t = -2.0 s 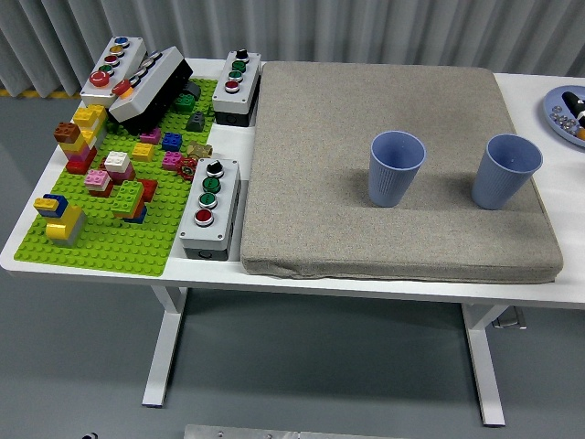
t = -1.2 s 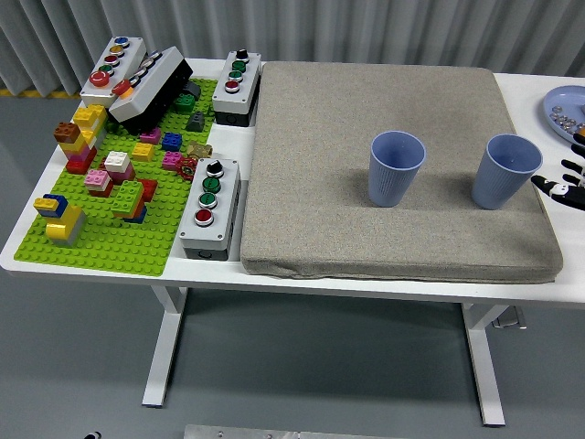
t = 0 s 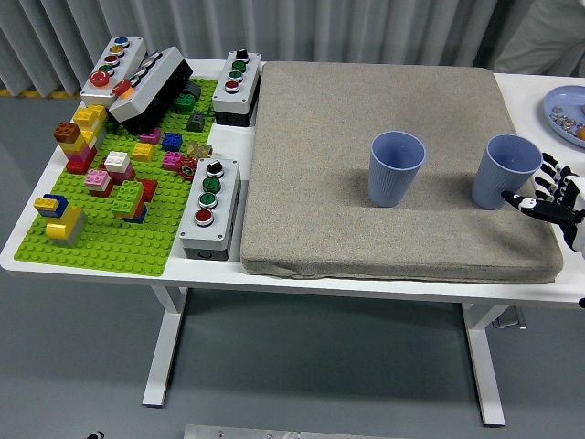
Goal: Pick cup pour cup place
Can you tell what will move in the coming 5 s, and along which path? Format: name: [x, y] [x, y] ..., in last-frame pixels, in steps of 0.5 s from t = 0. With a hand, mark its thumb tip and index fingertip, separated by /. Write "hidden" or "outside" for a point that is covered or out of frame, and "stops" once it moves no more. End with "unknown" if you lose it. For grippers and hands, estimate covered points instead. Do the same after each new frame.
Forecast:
blue plastic cup: [505, 172] [505, 172] [505, 172] [505, 172] [504, 172] [504, 171] [504, 172] [503, 168] [500, 144] [484, 115] [461, 119]
right robot hand: [504, 194]/[543, 155] [498, 191]/[537, 155] [492, 188]/[530, 155] [491, 183]/[525, 154] [485, 179]/[516, 151] [480, 175]/[508, 150] [481, 174]/[508, 150] [482, 169]/[509, 145] [475, 152]/[506, 123] [457, 135]/[489, 95] [435, 144]/[463, 95]

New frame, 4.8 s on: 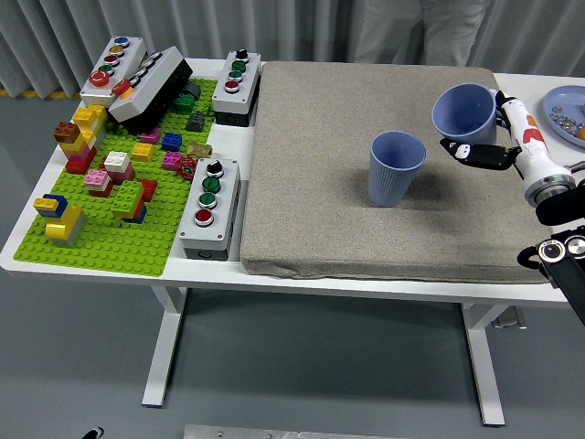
blue plastic cup: [468, 117] [452, 122] [452, 120] [446, 121] [442, 122] [442, 123] [442, 123] [443, 121] [444, 117] stops
right robot hand: [441, 142]/[471, 95] [425, 147]/[452, 95] [427, 145]/[450, 90] [421, 148]/[441, 91] [418, 151]/[435, 92] [420, 153]/[433, 93] [422, 153]/[430, 92] [424, 152]/[429, 91] [426, 148]/[430, 87] stops

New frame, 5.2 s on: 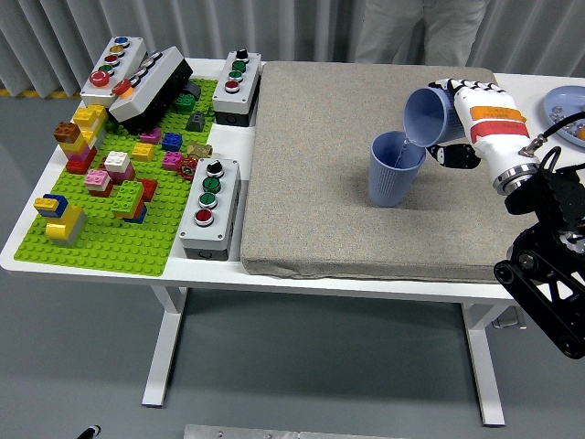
blue plastic cup: [445, 115] [450, 113] [451, 114] [451, 113] [451, 111] [448, 107] [449, 105] [482, 77] [513, 124] [500, 174] [495, 173]
right robot hand: [427, 147]/[428, 85] [433, 145]/[431, 83] [436, 146]/[431, 85] [438, 145]/[431, 85] [438, 143]/[431, 82] [435, 139]/[428, 77] [431, 137]/[435, 76] [455, 102]/[489, 54] [492, 127]/[527, 106] [475, 177]/[507, 149] [471, 177]/[504, 147]

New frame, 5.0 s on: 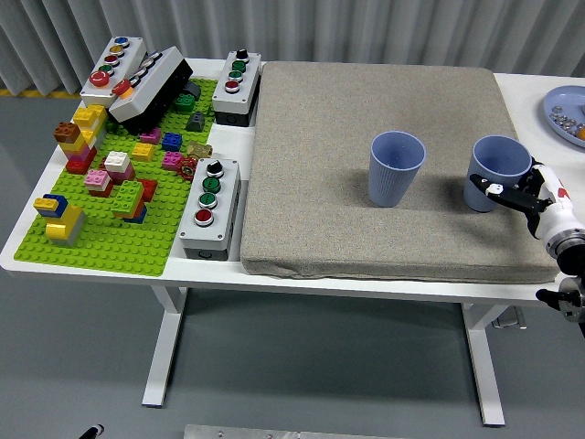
blue plastic cup: [495, 173] [495, 175] [497, 175] [500, 177] [503, 179] [507, 182] stops
right robot hand: [471, 177]/[504, 147] [473, 177]/[506, 147] [474, 180]/[508, 146] [477, 181]/[511, 143] [481, 183]/[516, 146] [486, 191]/[521, 156] [491, 199]/[528, 165] [507, 214]/[539, 171] [573, 161]/[583, 128] outside outside
left robot hand: [96, 428]/[101, 427] [96, 430]/[101, 429] [96, 429]/[101, 428] [96, 429]/[101, 428] [96, 429]/[101, 428] [96, 431]/[101, 430] [95, 432]/[100, 431] [91, 436]/[96, 435] [80, 434]/[86, 433] [83, 429]/[89, 428] [92, 423]/[98, 422]

